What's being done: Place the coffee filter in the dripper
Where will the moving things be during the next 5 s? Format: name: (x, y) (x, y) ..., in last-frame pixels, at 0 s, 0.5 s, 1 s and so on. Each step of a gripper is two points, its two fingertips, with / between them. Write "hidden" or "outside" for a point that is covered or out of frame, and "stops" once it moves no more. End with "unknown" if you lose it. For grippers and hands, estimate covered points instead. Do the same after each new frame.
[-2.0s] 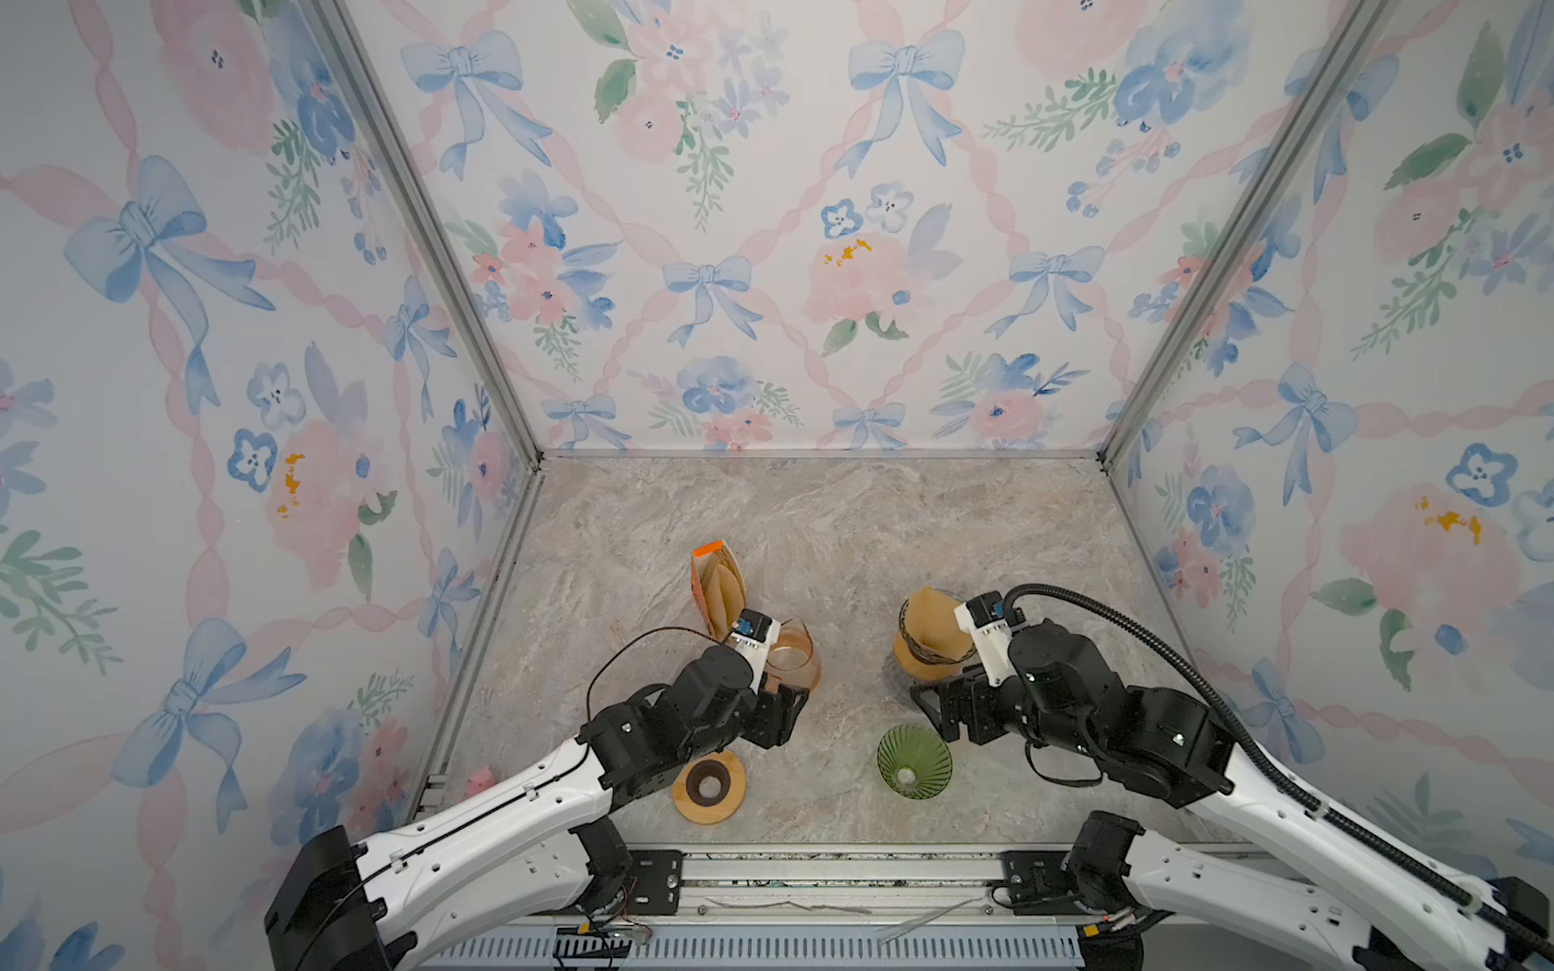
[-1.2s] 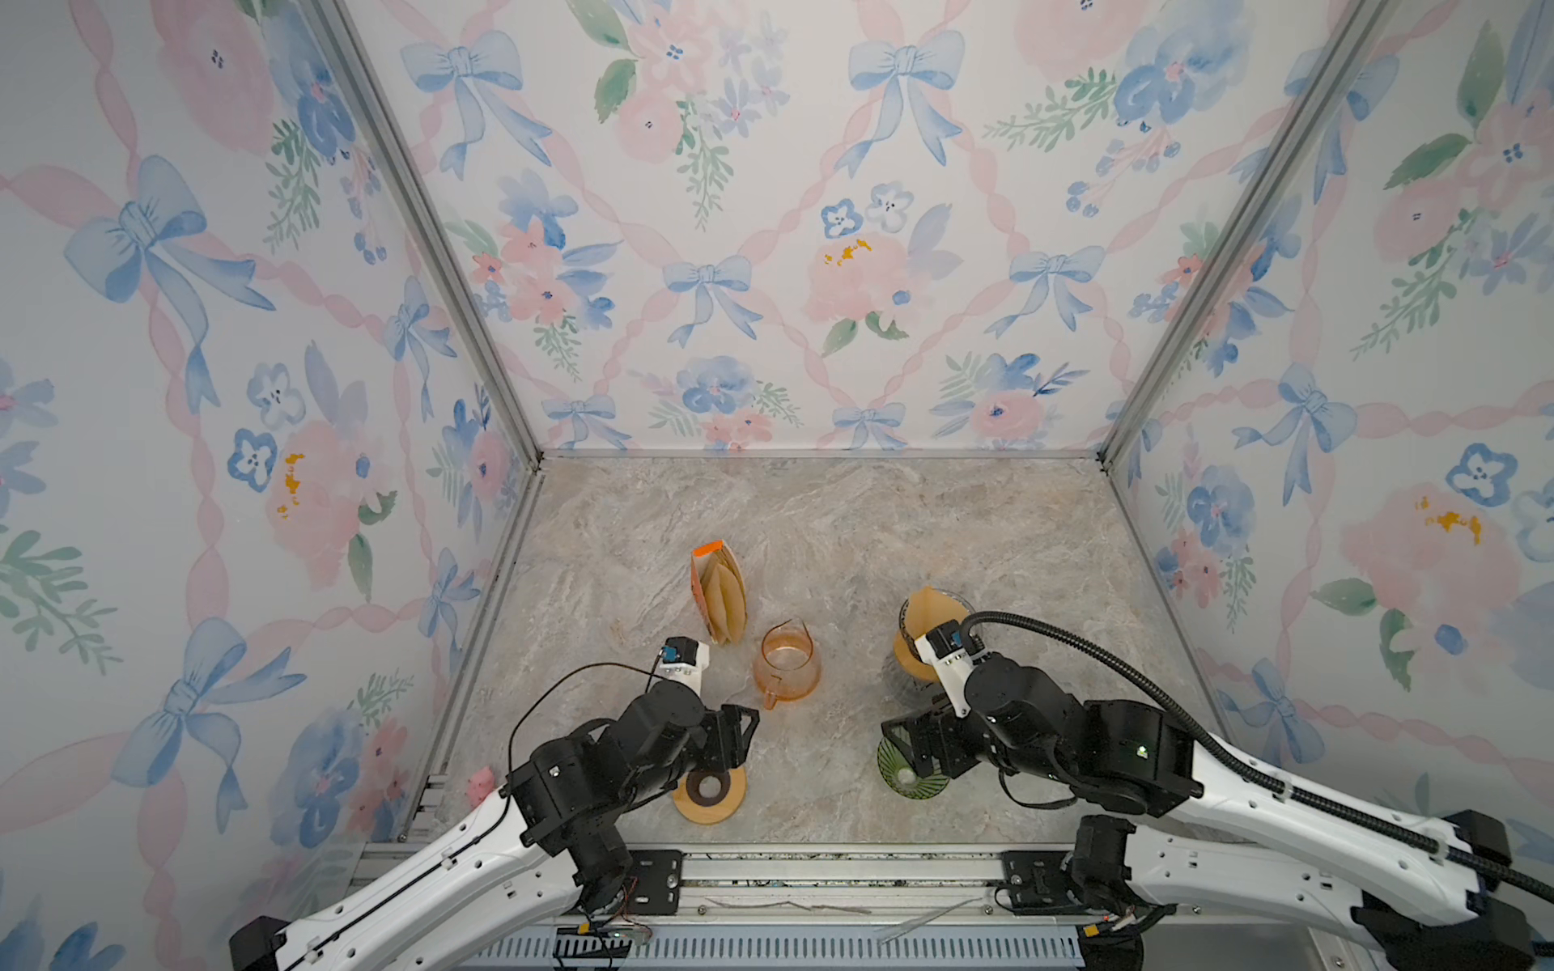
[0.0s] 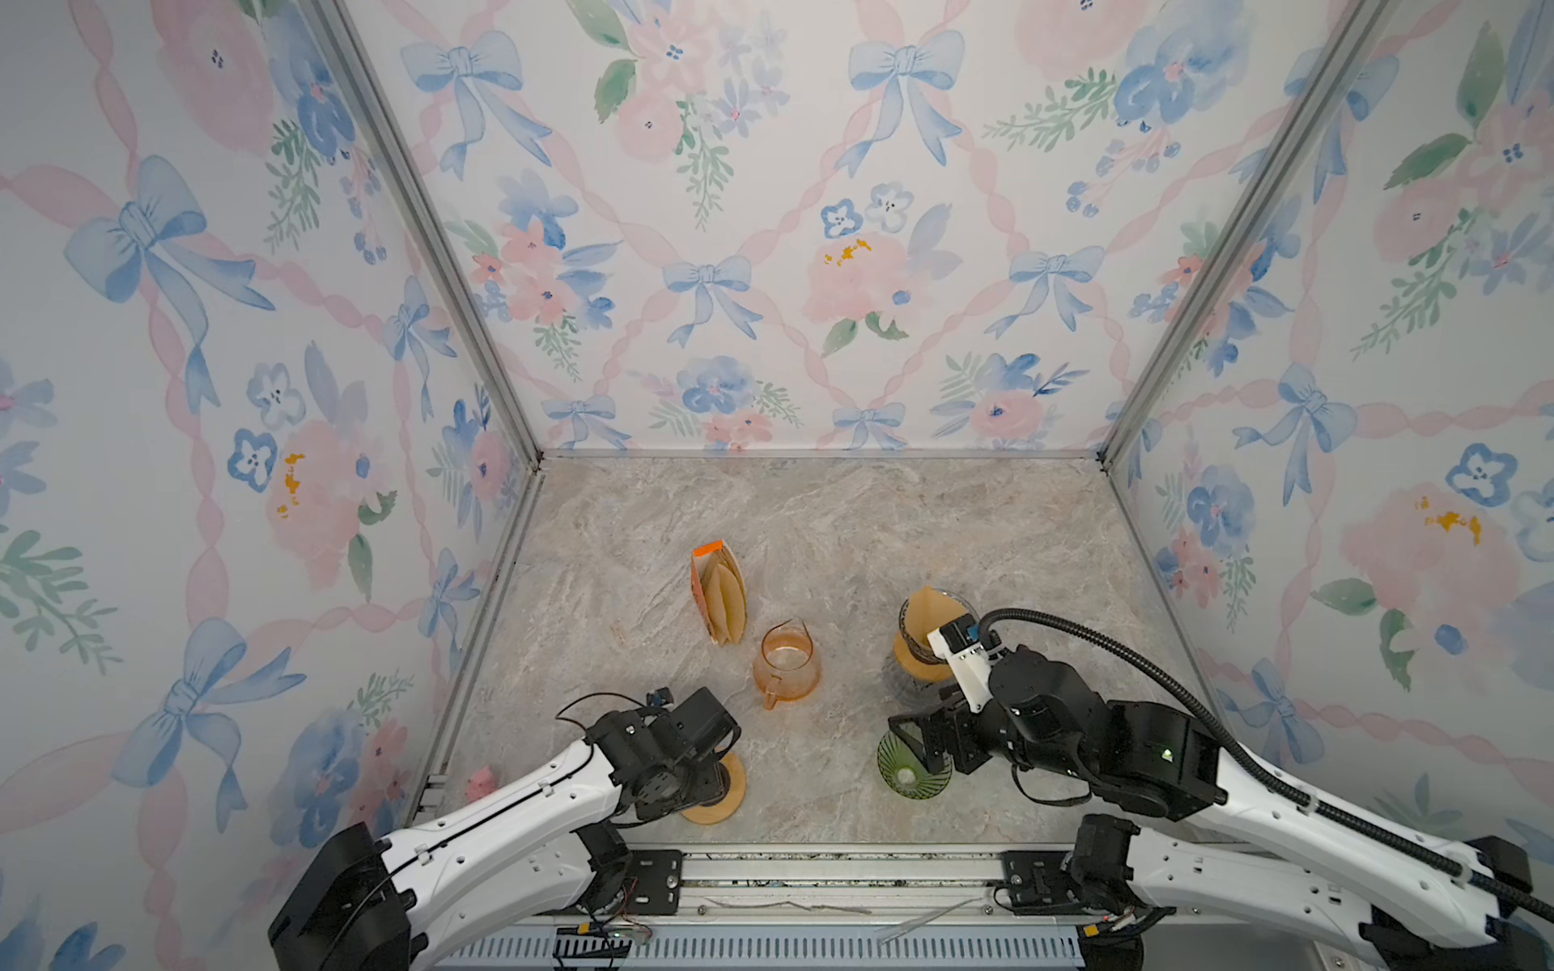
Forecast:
wooden ring holder: (709, 787) (719, 773) (725, 729) (728, 651) (766, 630) (784, 633) (788, 635) stops
robot's left gripper: (678, 793)/(716, 778) (691, 792)/(715, 781) (688, 739)/(704, 730) (689, 652)/(705, 644) (737, 635)/(754, 630) (758, 634)/(775, 631) stops
robot's right gripper: (891, 722)/(940, 694) (891, 722)/(941, 695) (900, 713)/(951, 689) (917, 701)/(969, 682) stops

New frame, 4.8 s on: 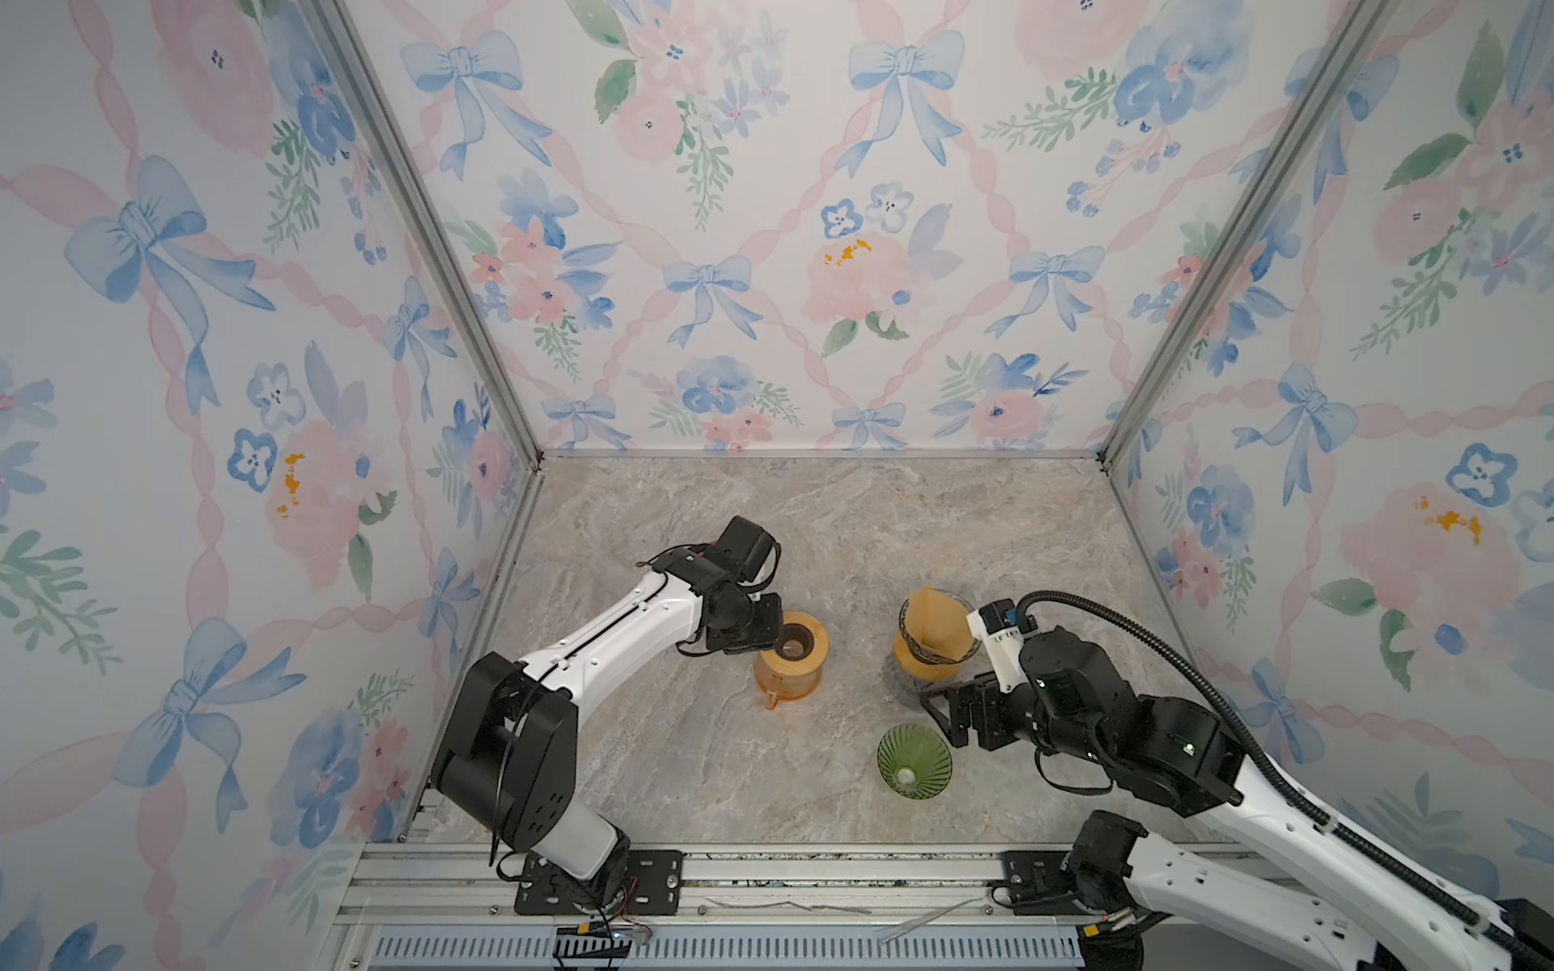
green ribbed glass dripper: (913, 760) (913, 760) (913, 760) (913, 760) (913, 760) (913, 760) (913, 760) (913, 760) (887, 723) (837, 670) (801, 631)
robot's left gripper: (762, 639)/(780, 636) (756, 629)/(782, 625) (752, 616)/(795, 613) (774, 630)/(824, 635) (808, 651)/(855, 665) (814, 654)/(859, 670) (811, 655)/(856, 672) (805, 660)/(851, 677) (791, 643)/(840, 661) (728, 595)/(778, 609) (708, 600)/(758, 618)
robot's right gripper: (922, 697)/(975, 681) (922, 697)/(975, 680) (921, 687)/(975, 676) (927, 698)/(980, 693) (926, 727)/(969, 724) (922, 747)/(953, 746) (925, 748)/(945, 749) (928, 751)/(938, 751) (923, 735)/(928, 734) (850, 661)/(854, 660) (820, 621)/(823, 621)

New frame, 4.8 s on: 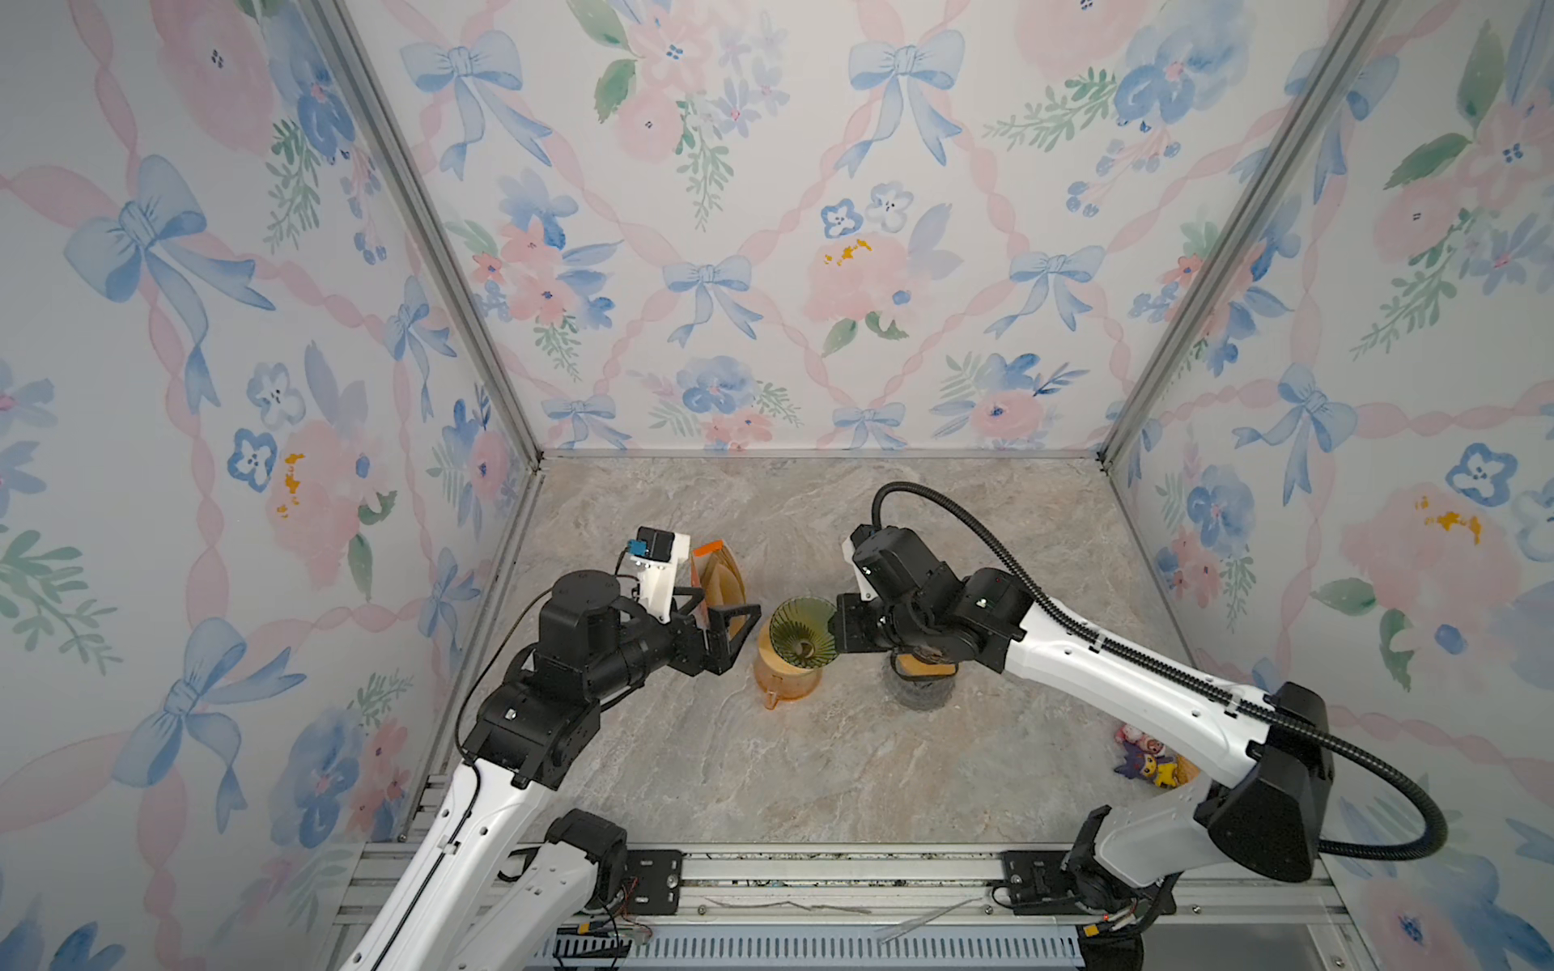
robot's left gripper: (708, 595)/(758, 611) (711, 609)/(760, 628) (713, 613)/(761, 631) (714, 614)/(762, 630) (714, 614)/(762, 630) (712, 622)/(760, 634) (702, 637)/(750, 634) (690, 588)/(736, 582) (695, 565)/(728, 562) (706, 572)/(735, 570) (709, 582)/(730, 581)
robot's right gripper: (830, 626)/(834, 626) (812, 619)/(815, 619) (814, 609)/(817, 609) (815, 619)/(818, 619) (808, 621)/(811, 621) (804, 622)/(822, 622) (846, 648)/(889, 633) (910, 672)/(965, 651) (931, 672)/(990, 652) (945, 675)/(1006, 655) (956, 675)/(1018, 658)

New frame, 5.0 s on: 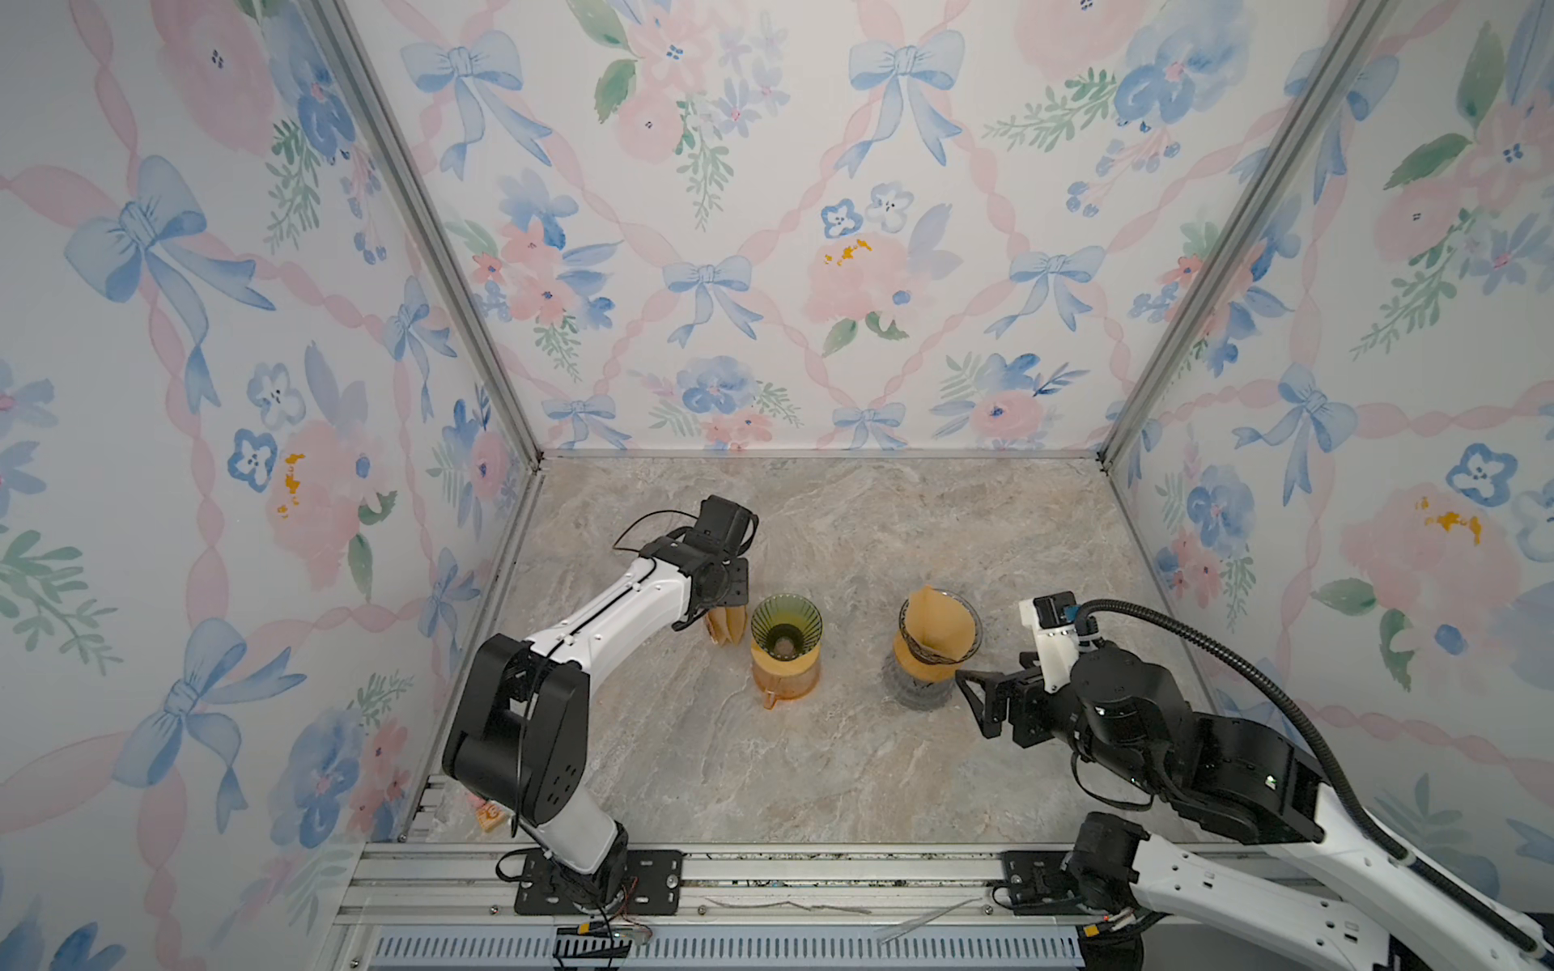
brown paper coffee filter: (721, 597) (722, 598) (724, 600) (728, 590) (762, 588) (784, 611) stops
robot's left gripper: (709, 582)/(731, 581) (714, 584)/(724, 583) (722, 576)/(722, 576) (709, 562)/(709, 562) (761, 568)/(761, 568) (779, 588)/(779, 588) (775, 605)/(780, 604) (763, 604)/(787, 603) (742, 632)/(773, 626) stops
robot's right gripper: (956, 675)/(1018, 657) (967, 678)/(1029, 662) (973, 679)/(1036, 665) (976, 672)/(1040, 657) (945, 660)/(1007, 640) (891, 647)/(950, 625) (861, 630)/(920, 609) (829, 620)/(888, 599) (786, 613)/(844, 590) (789, 615)/(844, 590) (794, 603)/(848, 579)

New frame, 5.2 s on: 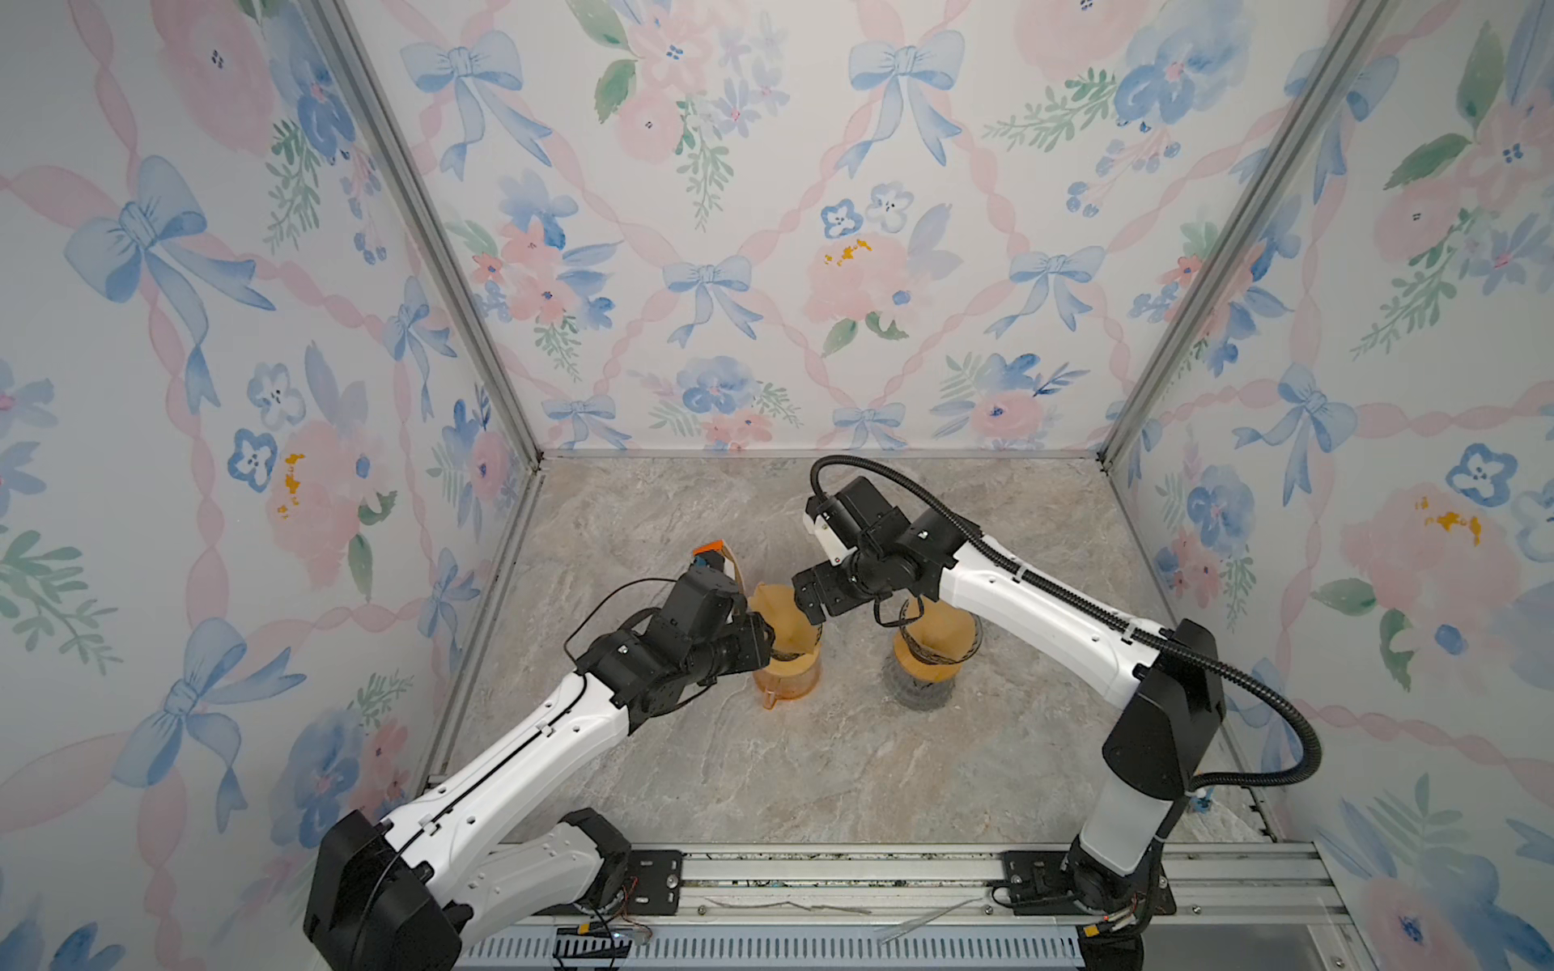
robot's left gripper: (747, 637)/(774, 631) (741, 635)/(769, 629) (737, 638)/(765, 632) (735, 637)/(762, 630) (736, 615)/(767, 610) (747, 606)/(777, 609) stops
robot's right gripper: (798, 601)/(852, 577) (806, 598)/(861, 575) (797, 611)/(848, 589) (800, 610)/(852, 588) (797, 607)/(852, 591) (797, 602)/(854, 600) (792, 620)/(848, 619) (793, 631)/(850, 628) (798, 631)/(854, 629) (790, 624)/(845, 617) (793, 606)/(847, 602)

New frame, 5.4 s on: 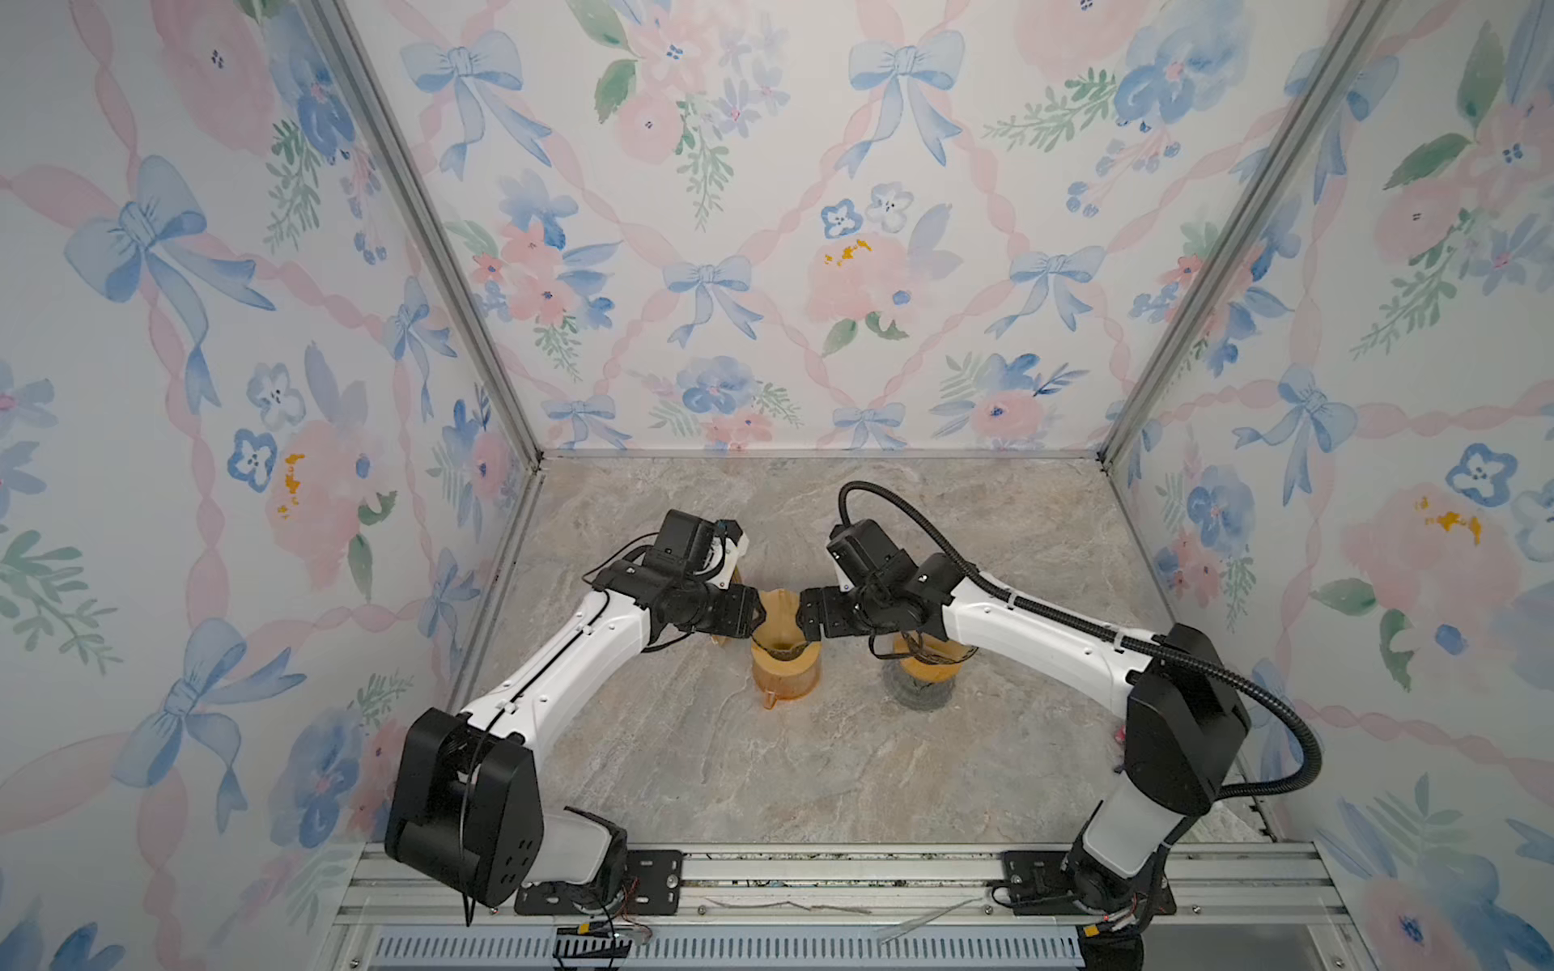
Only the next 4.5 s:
robot's left gripper: (736, 609)/(764, 613) (736, 608)/(765, 611) (738, 605)/(767, 607) (734, 615)/(763, 617) (736, 618)/(765, 621) (737, 615)/(767, 618) (745, 609)/(775, 613) (757, 600)/(787, 604) (760, 597)/(790, 600) (744, 579)/(779, 585)

